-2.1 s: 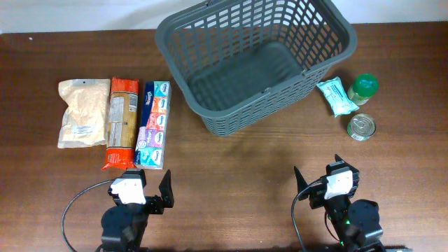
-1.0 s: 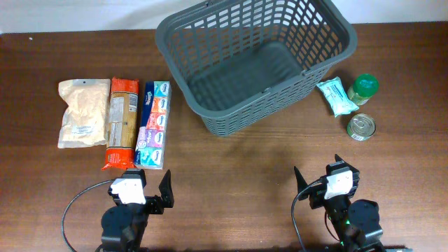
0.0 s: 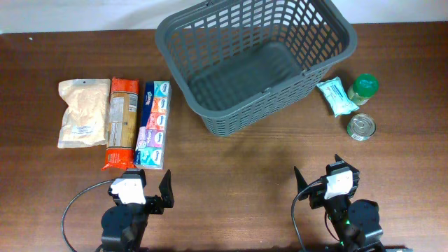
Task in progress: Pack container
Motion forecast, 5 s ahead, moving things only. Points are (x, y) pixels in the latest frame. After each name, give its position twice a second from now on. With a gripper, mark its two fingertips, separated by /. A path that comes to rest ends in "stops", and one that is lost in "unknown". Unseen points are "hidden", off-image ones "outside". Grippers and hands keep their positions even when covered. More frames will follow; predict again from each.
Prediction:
robot's left gripper: (134, 172)/(168, 172) (134, 172)/(168, 172) (134, 172)/(168, 172) (134, 172)/(168, 172) (134, 172)/(168, 172) (134, 172)/(168, 172) (134, 172)/(168, 172) (134, 172)/(168, 172) (134, 172)/(168, 172) (138, 165)/(173, 168) (143, 154)/(179, 161)
robot's right gripper: (297, 167)/(332, 156) (297, 167)/(333, 156) (297, 167)/(332, 156) (297, 167)/(332, 156) (297, 167)/(332, 156) (297, 167)/(332, 157) (299, 160)/(325, 161) (308, 158)/(308, 158) (309, 106)/(309, 106) (303, 52)/(303, 52) (314, 50)/(314, 50)

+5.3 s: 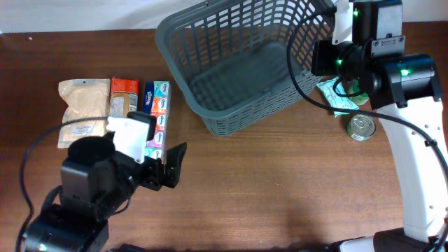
grey plastic basket: (255, 62) (255, 62) (255, 62) (255, 58) (256, 55) (262, 55) (264, 56) (265, 56) (264, 56) (264, 57) (258, 56)
robot's left gripper: (143, 134)/(184, 147) (195, 123)/(214, 133) (224, 148)/(224, 148) (234, 132)/(234, 132) (225, 117)/(225, 117) (202, 101)/(202, 101) (182, 64)/(182, 64) (210, 60)/(210, 60) (205, 55)/(205, 55) (192, 60)/(192, 60) (182, 65)/(182, 65)
robot's right gripper: (317, 50)/(317, 50) (318, 48)/(318, 48) (316, 35)/(316, 35) (321, 43)/(321, 43) (322, 53)/(322, 53) (317, 70)/(317, 70) (334, 40)/(334, 40) (340, 46)/(340, 46) (340, 51)/(340, 51) (340, 53)/(340, 53) (340, 55)/(340, 55)

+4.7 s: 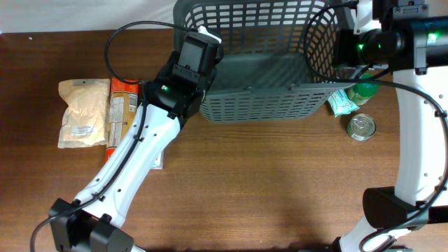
grey plastic basket: (263, 57) (254, 56) stops
robot's left gripper: (188, 61)/(188, 61) (175, 66)/(175, 66) (173, 59)/(173, 59) (104, 123)/(104, 123) (85, 150)/(98, 146) (34, 112)/(52, 104) (56, 115)/(77, 108) (82, 104)/(114, 100) (82, 109)/(113, 105) (94, 106)/(95, 106) (85, 108)/(85, 108)
robot's right gripper: (340, 54)/(340, 54) (340, 55)/(340, 55) (350, 55)/(350, 55) (359, 110)/(359, 110) (335, 153)/(381, 148) (330, 148)/(375, 143) (322, 137)/(364, 134) (312, 129)/(351, 128) (305, 127)/(342, 128) stops

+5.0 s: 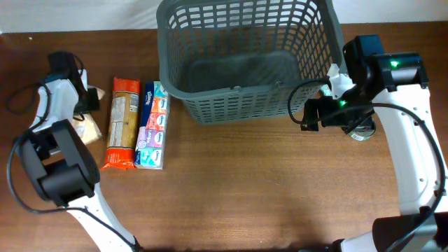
beige pouch: (77, 114) (71, 38) (210, 41) (209, 53) (218, 78) stops
orange spaghetti packet: (122, 124) (122, 124) (122, 124) (122, 124) (122, 124) (122, 124) (122, 124) (122, 124) (124, 123) (124, 122) (109, 113)
robot's left gripper: (85, 108)/(85, 108) outside (213, 17)/(213, 17) (208, 29)/(225, 25) (76, 48)/(107, 39) (38, 92)/(72, 83) (94, 120)/(127, 118) (110, 125)/(140, 124) (122, 127)/(136, 127) (124, 125)/(133, 125) (108, 109)/(116, 108)

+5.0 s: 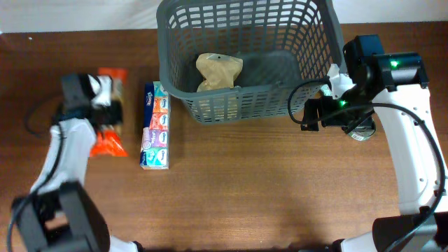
orange spaghetti packet: (109, 113) (156, 82) (202, 51) (249, 20) (260, 43) (248, 70) (246, 102) stops
robot's left gripper: (108, 109)/(116, 108) (97, 11)/(107, 16) (199, 14)/(202, 22) (235, 24)/(236, 31) (248, 44)/(249, 50) (244, 30)/(248, 63) (32, 23)/(104, 49) (69, 106)/(108, 104) (136, 121)/(167, 131) (142, 128)/(171, 137) (150, 133)/(167, 138)

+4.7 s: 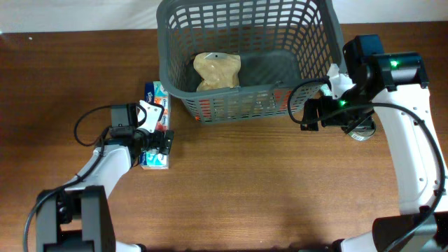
colourful tissue multipack: (155, 125) (155, 125) (138, 100) (114, 33) (198, 10) (225, 28) (231, 52) (237, 76) stops
robot's left gripper: (143, 130)/(172, 138) (152, 133)/(166, 137) (145, 127)/(159, 129) (88, 15)/(113, 25) outside/(221, 6) (231, 20)/(233, 36) (228, 33)/(227, 50) outside/(208, 44) (60, 87)/(114, 108) (80, 140)/(128, 149) (94, 158)/(139, 167)

